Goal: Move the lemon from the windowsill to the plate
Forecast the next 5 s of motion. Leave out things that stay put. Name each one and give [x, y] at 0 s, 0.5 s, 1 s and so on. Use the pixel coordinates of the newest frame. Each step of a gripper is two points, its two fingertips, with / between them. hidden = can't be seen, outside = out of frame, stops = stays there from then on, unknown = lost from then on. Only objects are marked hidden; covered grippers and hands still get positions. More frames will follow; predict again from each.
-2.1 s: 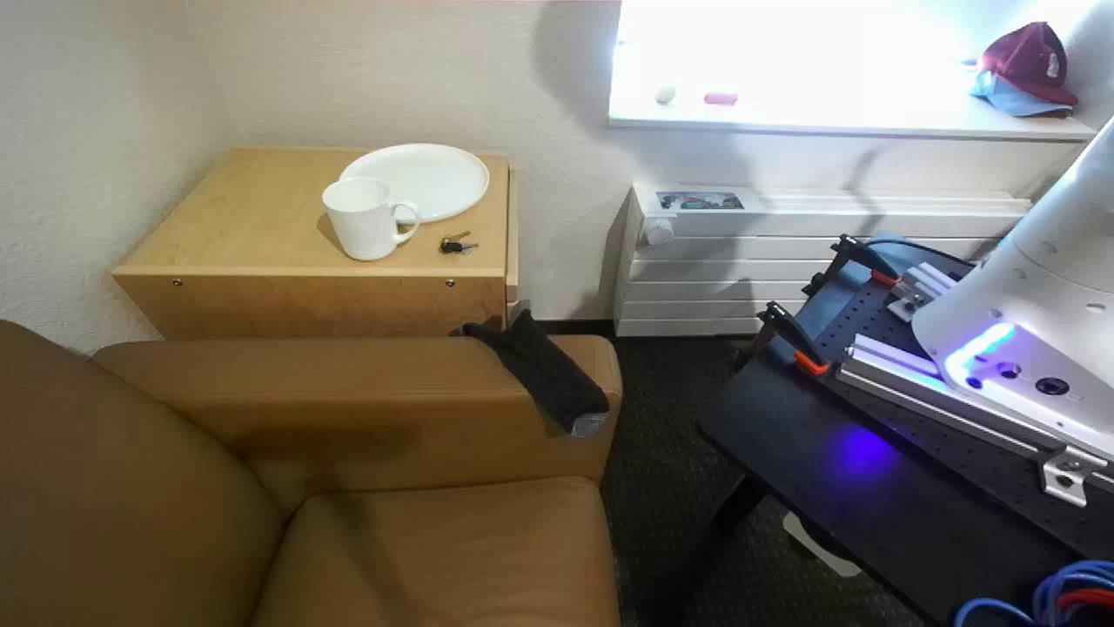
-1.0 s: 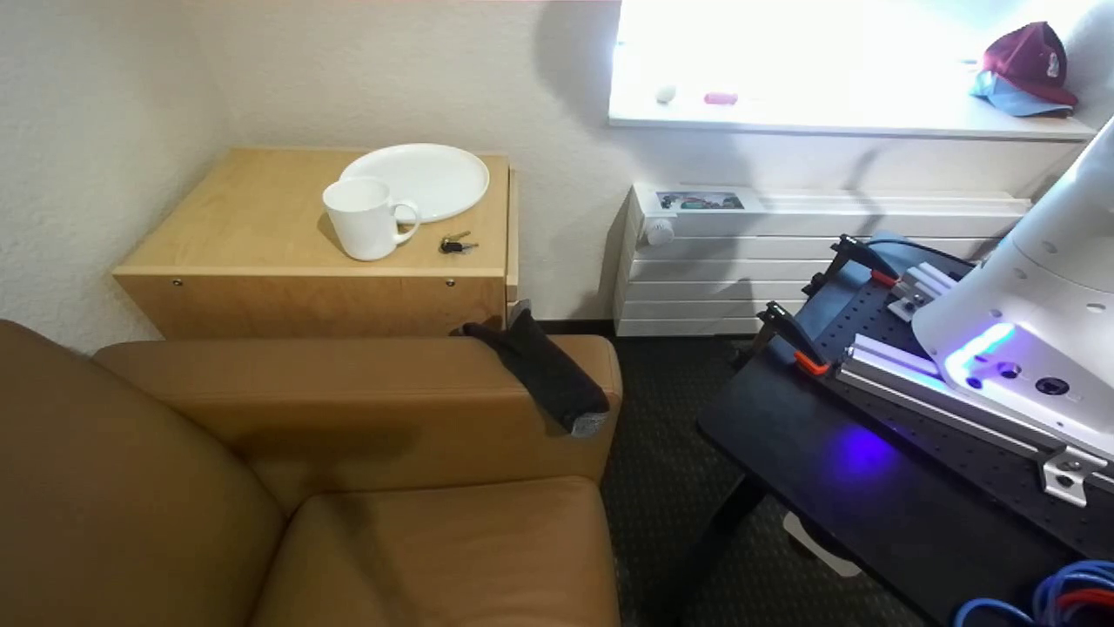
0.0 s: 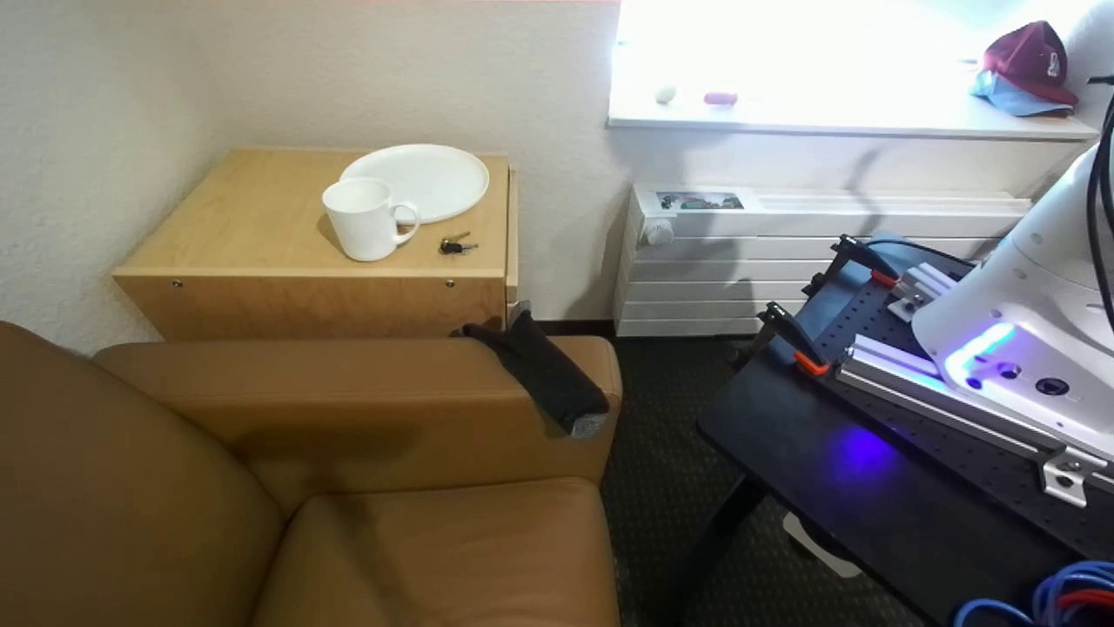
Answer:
yellow lemon: [667, 91] [667, 91] [667, 91] [667, 91] [667, 91] [667, 91] [667, 91] [667, 91] [667, 90] [677, 76] [705, 46]
gripper: outside outside outside outside [720, 46]/[689, 35] [703, 63]/[686, 49] [690, 71]/[676, 56] [676, 93]/[668, 73] [675, 104]/[670, 92] [678, 99]/[673, 88] [738, 43]/[722, 37]

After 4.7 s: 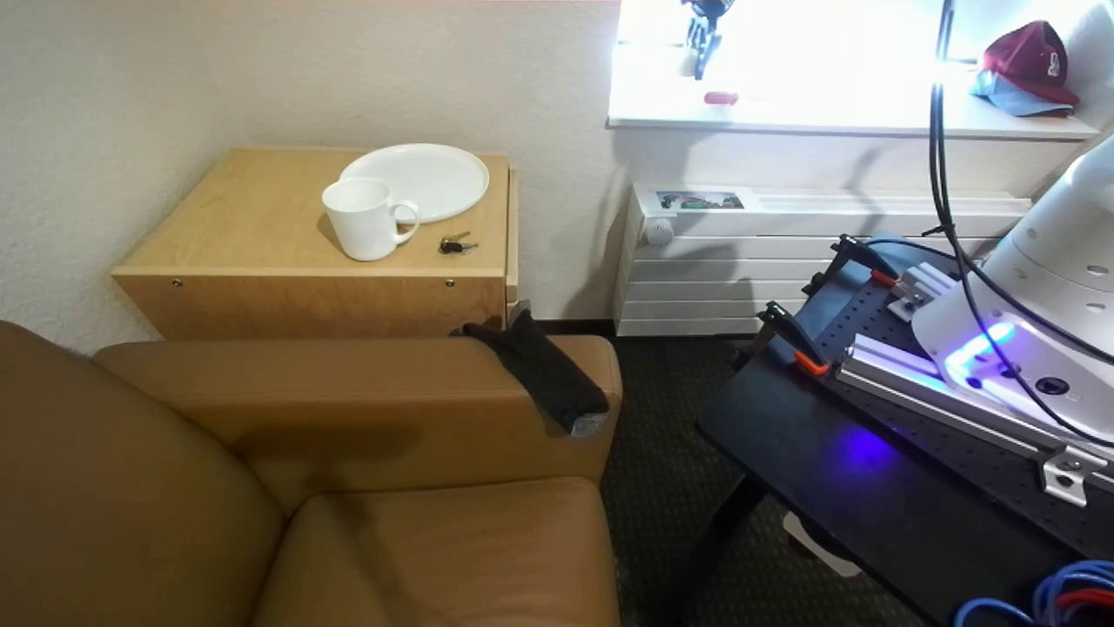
yellow lemon: [688, 63] [721, 31] [750, 4] hidden [722, 34] [698, 58] [666, 74] [586, 96] [514, 101] [492, 125] [452, 139]
gripper: [698, 80]/[690, 70] [760, 24]/[739, 20] [768, 10]/[740, 12] outside [732, 49]/[701, 56] [703, 56]/[673, 70] [700, 64]/[669, 78] [581, 103]/[548, 113] [534, 101]/[497, 106] [511, 132]/[476, 131] [478, 146]/[447, 140]

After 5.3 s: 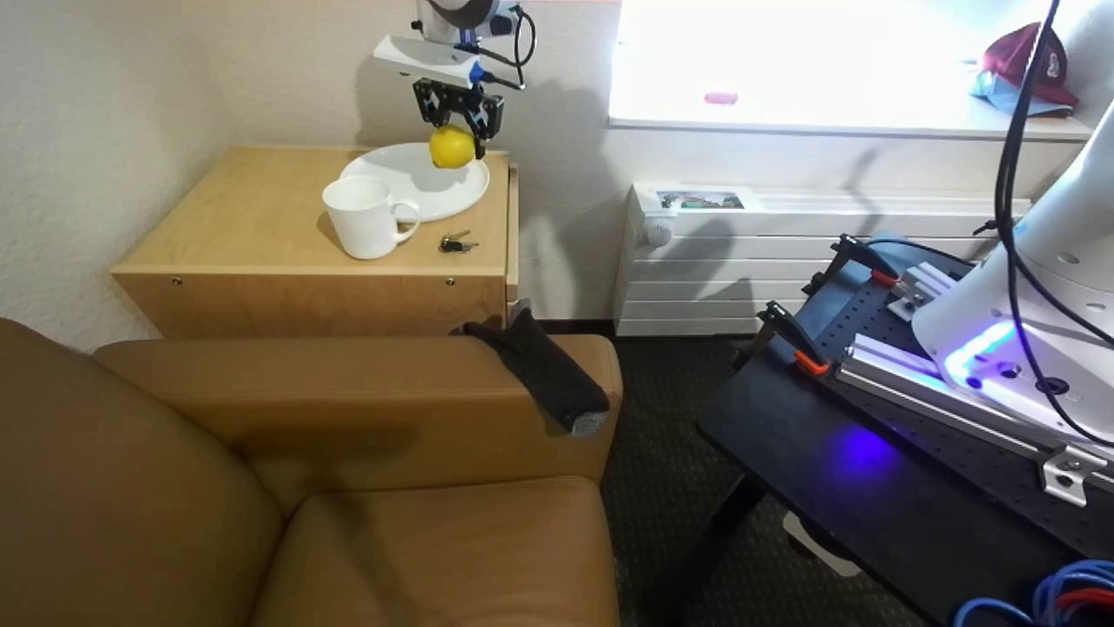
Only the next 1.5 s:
yellow lemon: [451, 148] [430, 159] [436, 172] [444, 178]
gripper: [479, 157]/[448, 149] [454, 174]/[432, 159] [462, 185]/[444, 171] [469, 178]/[447, 161]

